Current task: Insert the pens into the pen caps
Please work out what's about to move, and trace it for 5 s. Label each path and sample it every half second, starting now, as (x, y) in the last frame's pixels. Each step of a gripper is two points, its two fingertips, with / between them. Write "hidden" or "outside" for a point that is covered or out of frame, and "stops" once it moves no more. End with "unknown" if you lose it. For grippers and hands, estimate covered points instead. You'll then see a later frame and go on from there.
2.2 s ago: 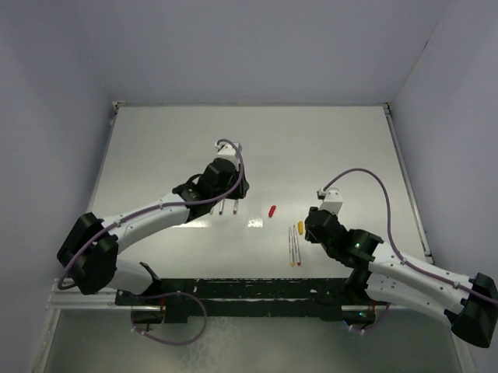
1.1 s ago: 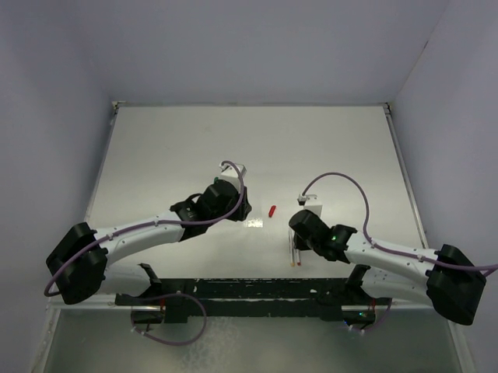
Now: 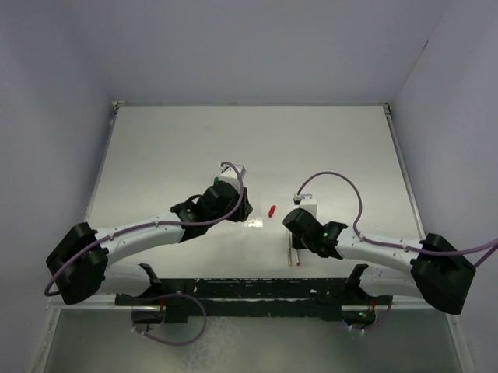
white pen with red end: (296, 246) (298, 242) (292, 226) (284, 209) (270, 202) (265, 203) (264, 203) (258, 205) (246, 208) (238, 215) (237, 218)
robot's left gripper: (244, 207)/(252, 209) (244, 207)/(252, 208) (245, 210)/(253, 212) (261, 213)/(268, 219) (264, 213)/(271, 219) (265, 207)/(271, 213) (266, 207)/(270, 210) (266, 209)/(266, 209) (248, 212)/(248, 212) (240, 220)/(240, 220) (238, 223)/(238, 223)
robot's right gripper: (293, 238)/(297, 238) (298, 240)/(298, 240) (291, 213)/(291, 213) (283, 201)/(283, 201) (269, 195)/(269, 195) (265, 196)/(265, 196) (264, 196)/(264, 196) (261, 199)/(265, 198) (270, 194)/(277, 194) (272, 213)/(278, 213) (271, 208)/(277, 208)

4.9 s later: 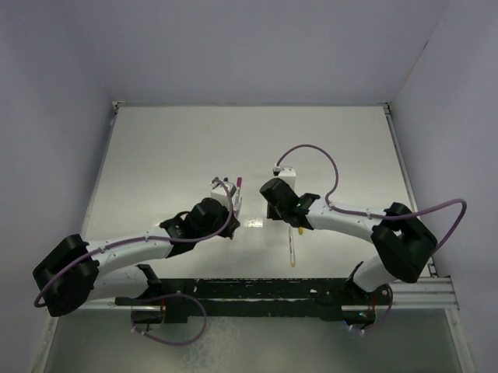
white pen with red end: (237, 218) (237, 219) (237, 220) (238, 220) (239, 220) (240, 219) (245, 219) (254, 219) (262, 219) (269, 220) (271, 220)
red pen cap: hidden (272, 211) (272, 211) (273, 211) (274, 213) (273, 212) (273, 207) (274, 198) (275, 190) stops
robot's left gripper: (238, 223)/(238, 223) (239, 223)/(239, 223) (239, 224)/(239, 224) (239, 224)/(240, 224) (240, 224)/(240, 224) (240, 224)/(241, 224) (241, 223)/(241, 223) (249, 219)/(249, 219) (267, 226)/(267, 226) (273, 228)/(273, 228) (273, 225)/(273, 225)
robot's right gripper: (271, 209)/(277, 209) (264, 204)/(275, 204) (266, 206)/(277, 207) (268, 205)/(274, 205) (272, 208)/(278, 208) (273, 209)/(273, 209) (271, 210)/(272, 210) (273, 186)/(274, 186) (275, 184)/(276, 184) stops

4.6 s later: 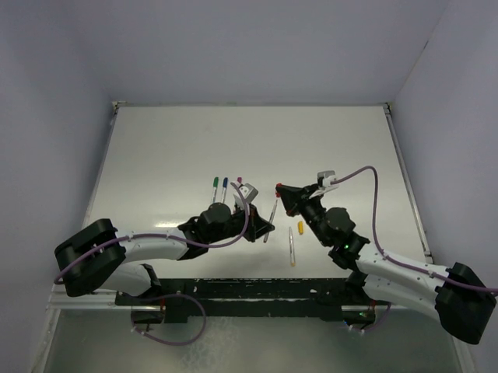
white pen with red end: (271, 221) (271, 219) (271, 218) (270, 216) (270, 215) (269, 214) (263, 213) (257, 212) (251, 213) (248, 213) (245, 199)
red pen cap: (279, 190) (277, 190) (276, 190) (275, 191) (274, 193) (272, 195) (266, 196) (261, 196) (255, 197) (250, 198) (245, 182)
robot's left gripper: (274, 226)/(274, 226) (273, 225)/(273, 225) (273, 224)/(273, 224) (273, 221)/(273, 221) (272, 218)/(272, 218) (273, 216)/(273, 216) (266, 215)/(266, 215) (261, 215)/(261, 215) (254, 214)/(254, 214) (250, 217)/(250, 217) (247, 204)/(248, 204)
robot's right gripper: (279, 185)/(279, 185) (278, 185)/(278, 185) (278, 184)/(278, 184) (277, 185)/(277, 185) (273, 189)/(273, 189) (272, 192)/(272, 192) (266, 193)/(266, 193) (261, 196)/(261, 196) (253, 197)/(253, 197) (249, 200)/(249, 200) (247, 197)/(251, 195)

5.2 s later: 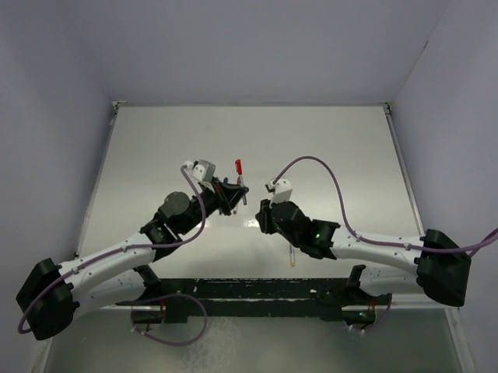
white pen with red end: (242, 183) (251, 183) (256, 190) (254, 197) stops
red pen cap: (238, 166) (253, 166) (261, 172) hidden hidden hidden hidden (256, 185) stops
robot's left gripper: (246, 187)/(247, 187) (254, 187)/(254, 187) (257, 194)/(257, 194) (253, 200)/(253, 200) (248, 199)/(252, 200) (248, 198)/(254, 199) (249, 188)/(255, 189) (242, 204)/(248, 205) (253, 215)/(258, 218) (251, 214)/(257, 217) (247, 217)/(253, 220)
robot's right gripper: (257, 214)/(263, 212) (281, 206)/(288, 205) (303, 206)/(310, 206) (303, 208)/(310, 208) (303, 210)/(310, 209) (303, 218)/(310, 218) (290, 238)/(301, 235) (287, 243)/(296, 241) (286, 242)/(294, 240) (285, 240)/(287, 240) (286, 233)/(286, 233)

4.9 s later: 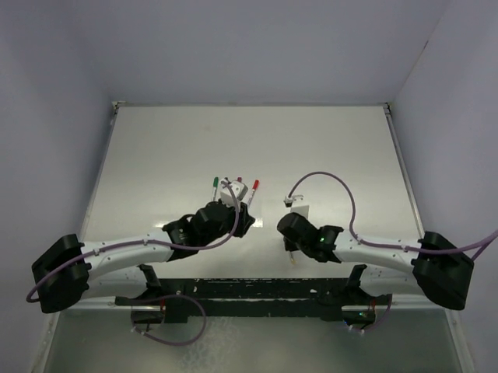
white pen with yellow end: (289, 244) (283, 221) (276, 212) (273, 211) (271, 211) (264, 209) (257, 212) (258, 220) (260, 225) stops
robot's left gripper: (248, 216)/(254, 219) (259, 218)/(266, 224) (268, 220)/(276, 227) (271, 215)/(278, 221) (275, 215)/(277, 217) (268, 212)/(268, 212) (257, 217)/(257, 217) (260, 227)/(260, 227) (260, 230)/(260, 230) stops
robot's right gripper: (286, 237)/(286, 237) (284, 207)/(284, 207) (275, 204)/(275, 204) (273, 205)/(273, 205) (271, 206)/(271, 206) (270, 209)/(278, 206) (297, 213)/(306, 213) (300, 228)/(310, 228) (297, 226)/(306, 225) stops

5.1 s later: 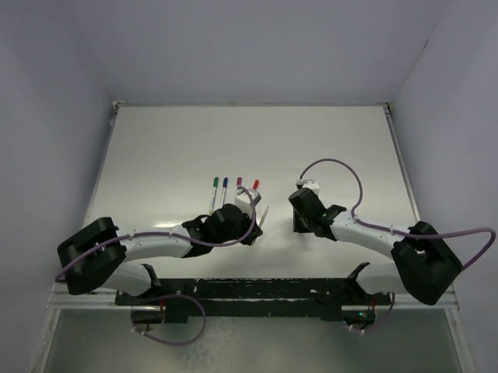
white pen with yellow end: (261, 225) (261, 225) (262, 225) (269, 223) (273, 221) (273, 220) (273, 219) (273, 218) (273, 214) (272, 212) (269, 211)
yellow pen cap: hidden hidden (291, 210) (283, 191) (279, 184) (279, 187) (279, 191) (278, 193) (275, 195) stops
robot's left gripper: (261, 231)/(261, 231) (261, 231)/(261, 231) (262, 230)/(262, 231) (272, 229)/(272, 229) (276, 226)/(276, 227) (276, 225)/(276, 225) (276, 225)/(276, 225) (275, 224)/(276, 224) (276, 220)/(276, 220) (275, 216)/(275, 216) (271, 214)/(271, 214)
robot's right gripper: (296, 225)/(301, 224) (297, 228)/(297, 228) (291, 204)/(291, 204) (284, 186)/(284, 186) (279, 182)/(279, 182) (280, 184)/(280, 184) (280, 189)/(280, 189) (279, 189)/(279, 189) (276, 192)/(276, 192) (274, 193)/(274, 193) (273, 194)/(273, 194)

